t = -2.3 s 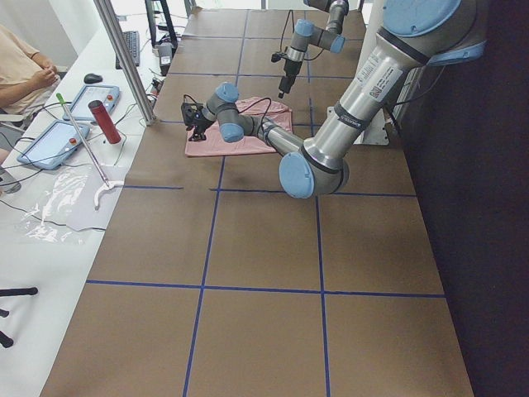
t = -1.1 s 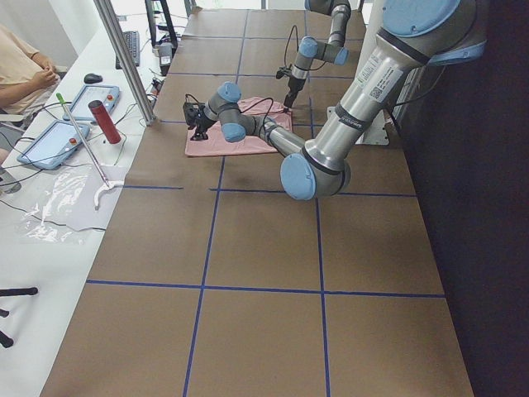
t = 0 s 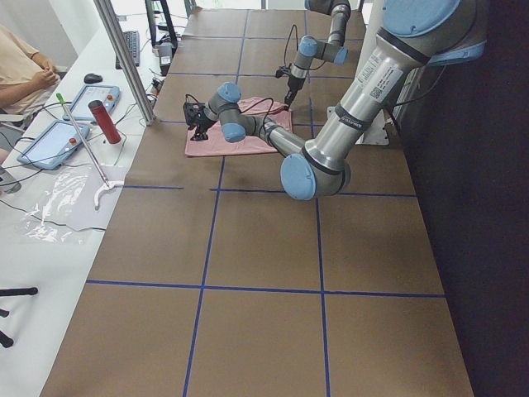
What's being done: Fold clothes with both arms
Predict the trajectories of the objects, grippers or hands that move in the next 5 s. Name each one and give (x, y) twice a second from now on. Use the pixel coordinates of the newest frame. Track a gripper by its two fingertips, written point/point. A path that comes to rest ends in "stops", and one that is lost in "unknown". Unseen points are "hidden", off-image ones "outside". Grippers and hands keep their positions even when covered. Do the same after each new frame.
robot's left gripper: (193, 140)/(191, 131) (193, 140)/(191, 131) (194, 140)/(191, 131) (194, 140)/(192, 131) (194, 140)/(192, 131) (194, 140)/(192, 131) (211, 136)/(207, 126) (258, 139)/(253, 129) (287, 149)/(281, 140) (294, 150)/(288, 141) (298, 149)/(292, 142)

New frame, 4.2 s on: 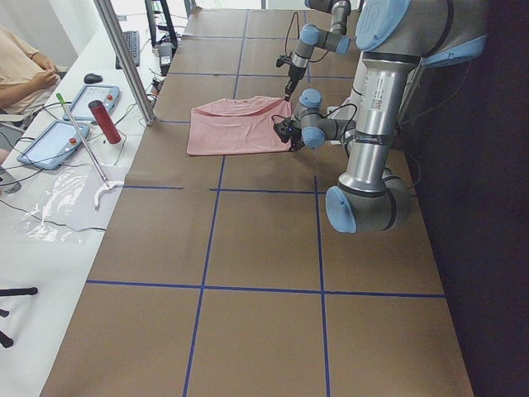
robot's left gripper: (291, 151)/(285, 142) (297, 149)/(291, 141) (297, 149)/(293, 143) (296, 141)/(296, 141) (296, 112)/(295, 112) (261, 108)/(261, 107) (238, 122)/(238, 121) (213, 137)/(212, 136) (198, 149)/(196, 133) (189, 167)/(192, 147) (172, 221)/(186, 199)
robot's right gripper: (287, 101)/(287, 101) (287, 101)/(287, 101) (287, 101)/(287, 101) (288, 100)/(288, 100) (297, 84)/(297, 84) (270, 80)/(270, 80) (241, 87)/(241, 87) (217, 102)/(219, 101) (203, 89)/(210, 84) (208, 53)/(215, 49) (220, 24)/(221, 18)

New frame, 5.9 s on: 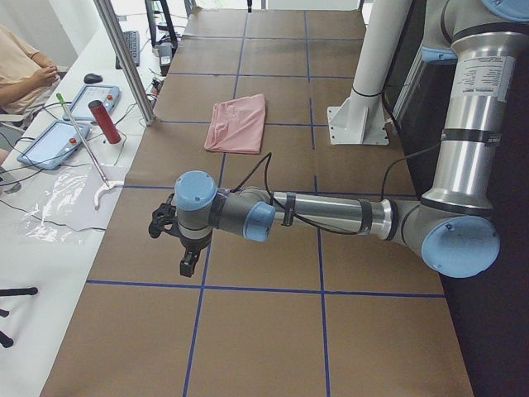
robot's left gripper: (190, 271)/(201, 243) (198, 278)/(208, 249) (206, 281)/(210, 251) (215, 272)/(220, 243) (217, 271)/(226, 243) (215, 269)/(224, 242) (214, 266)/(224, 238) (215, 264)/(226, 236) (216, 263)/(227, 236) (219, 261)/(230, 234) (222, 262)/(232, 235)

